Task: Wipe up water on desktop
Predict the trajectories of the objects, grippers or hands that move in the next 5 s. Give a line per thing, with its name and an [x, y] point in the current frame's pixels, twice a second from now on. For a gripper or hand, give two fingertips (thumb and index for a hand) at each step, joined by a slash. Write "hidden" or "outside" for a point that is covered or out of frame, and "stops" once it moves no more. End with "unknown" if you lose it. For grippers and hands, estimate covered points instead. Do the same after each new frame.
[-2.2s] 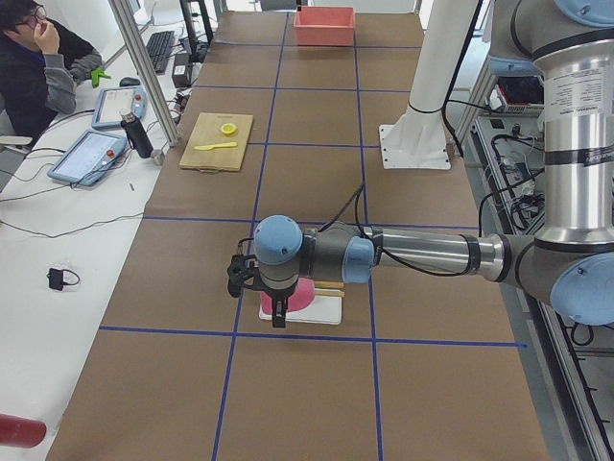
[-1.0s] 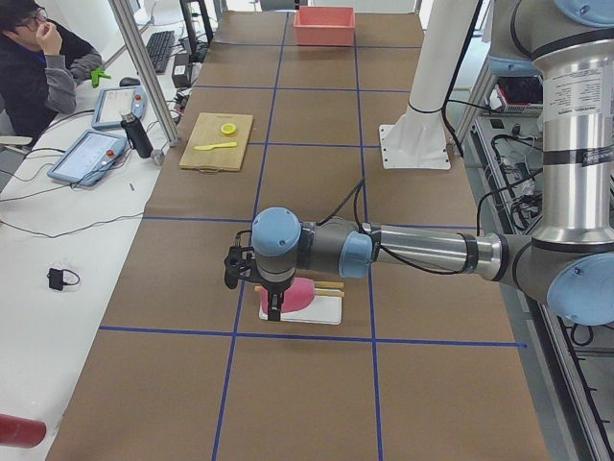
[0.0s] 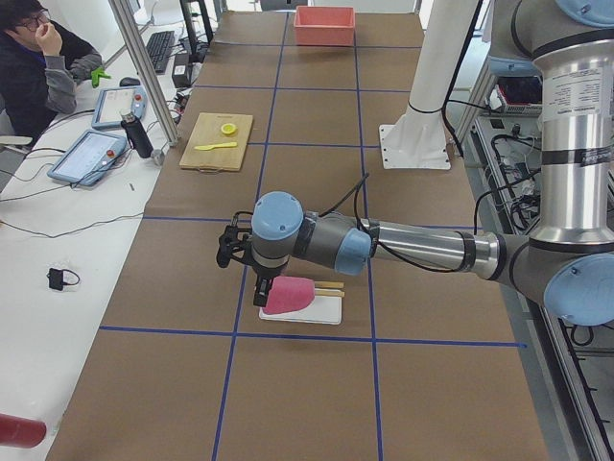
pink cloth: [289, 295] [289, 295] [289, 295] [289, 295] [289, 295] [289, 295] [289, 295] [288, 294] [285, 292] [277, 272] [267, 242]
person's hand: [38, 35]/[41, 23] [38, 35]/[41, 23] [38, 35]/[41, 23] [39, 35]/[41, 23] [39, 36]/[41, 24] [39, 36]/[41, 24] [41, 36]/[43, 25] [41, 37]/[45, 28] [41, 42]/[46, 36] [42, 41]/[50, 30] [42, 38]/[52, 23]
robot's left gripper: [260, 299]/[269, 265] [251, 299]/[264, 267] [251, 318]/[260, 283] [258, 315]/[262, 281] [262, 307]/[265, 275] [266, 304]/[270, 277] [268, 296]/[269, 286] [268, 292]/[269, 288] [267, 285]/[267, 284] [266, 264]/[266, 263] [247, 226]/[247, 226]

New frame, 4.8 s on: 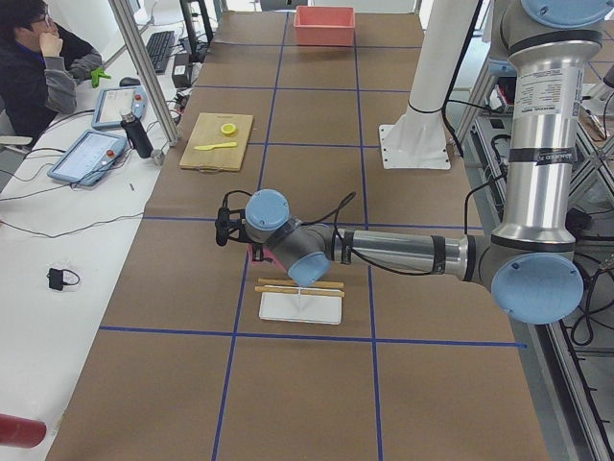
pink cloth: [271, 255] [260, 218] [249, 180] [243, 142] [246, 122] [252, 109] [258, 109] [263, 109] hidden hidden hidden
robot's left gripper: [255, 242]/[255, 242] [238, 201]/[238, 201] [235, 170]/[235, 169] [238, 139]/[237, 138] [238, 110]/[238, 109] [239, 98]/[239, 98] [242, 99]/[241, 99] [246, 98]/[246, 97] [255, 96]/[254, 96] [260, 93]/[259, 93] [260, 94]/[260, 93]
robot's right gripper: [288, 7]/outside [285, 16]/[281, 10] [276, 39]/[273, 34] [271, 73]/[270, 69] [284, 93]/[281, 89] [293, 99]/[289, 96] [295, 104]/[288, 95] [289, 112]/[282, 100] [286, 114]/[280, 102] [284, 113]/[279, 104] [281, 109]/[280, 108]

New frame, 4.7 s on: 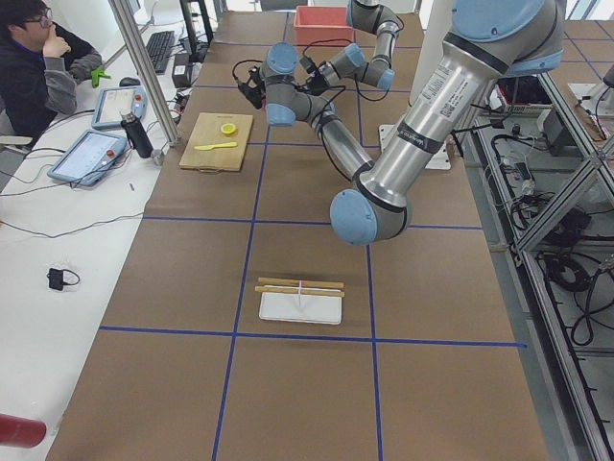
pink cloth: hidden hidden hidden hidden [290, 127] [284, 120] [278, 113] [272, 105] [292, 91] [309, 85] [318, 91]
robot's left gripper: [260, 93]/[260, 92] [260, 94]/[260, 93] [261, 96]/[260, 95] [265, 112]/[255, 98] [261, 121]/[247, 97] [243, 140]/[238, 114] [219, 176]/[228, 153] [194, 229]/[214, 207] [196, 291]/[218, 263] [213, 343]/[235, 310] [216, 353]/[239, 319]
robot's right gripper: [283, 112]/[279, 105] [281, 109]/[281, 108] [281, 108]/[281, 107] [283, 105]/[283, 105] [283, 104]/[283, 103] [277, 100]/[277, 100] [272, 97]/[272, 96] [269, 92]/[269, 92] [288, 73]/[288, 73] [311, 68]/[311, 67] [333, 73]/[333, 72]

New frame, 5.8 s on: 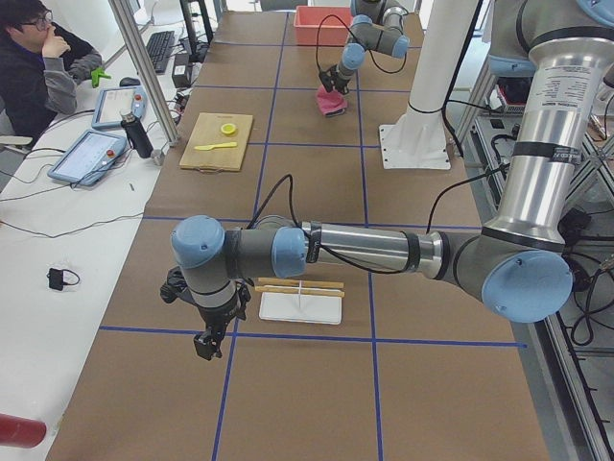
pink cloth: [331, 101] [332, 109] [334, 116] [334, 108] [335, 102] [334, 105] [333, 107] [332, 108] [332, 93] [310, 62] [290, 32]
robot's left gripper: [218, 354]/[241, 320] [219, 355]/[242, 321] [223, 352]/[245, 318] [224, 350]/[245, 316] [223, 350]/[245, 316] [223, 349]/[245, 315] [223, 349]/[245, 315] [222, 347]/[244, 314] [222, 349]/[244, 315] [235, 358]/[255, 323] [253, 347]/[265, 310]
robot's right gripper: [335, 89]/[334, 88] [336, 98]/[336, 97] [339, 108]/[338, 107] [337, 94]/[337, 93] [334, 78]/[334, 78] [329, 92]/[329, 91] [333, 108]/[332, 108] [335, 92]/[335, 92] [330, 72]/[330, 71] [313, 53]/[313, 52] [291, 14]/[291, 14]

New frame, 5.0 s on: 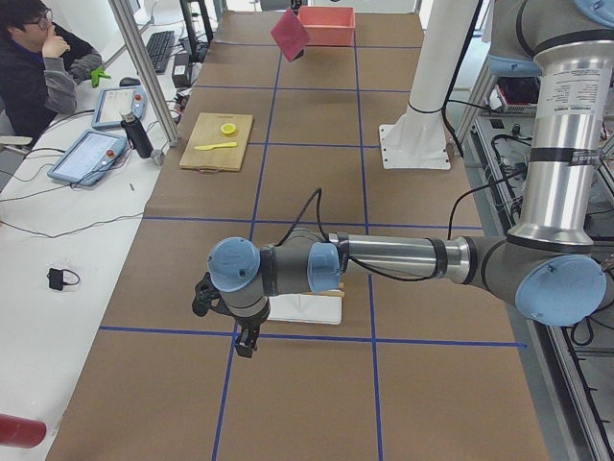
pink cloth: [290, 35] [292, 11] [300, 10] [307, 12] [314, 13] hidden hidden hidden hidden hidden hidden
robot's right gripper: [292, 18]/[292, 17] outside outside outside [318, 3]/[318, 3] [314, 4]/[313, 0] [304, 4]/outside [305, 9]/[304, 1] [312, 12]/[311, 4] stops

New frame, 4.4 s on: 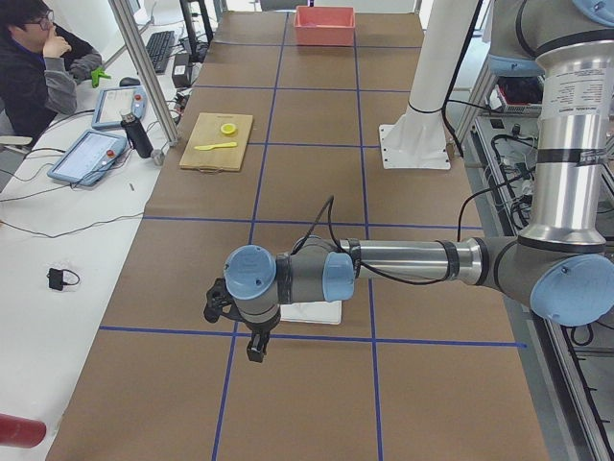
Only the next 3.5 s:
person's hand: [46, 42]/[53, 25] [48, 42]/[55, 24] [49, 42]/[53, 24] [50, 41]/[51, 23] [55, 40]/[56, 25] [66, 42]/[71, 34] [82, 53]/[89, 50] [97, 64]/[107, 67]

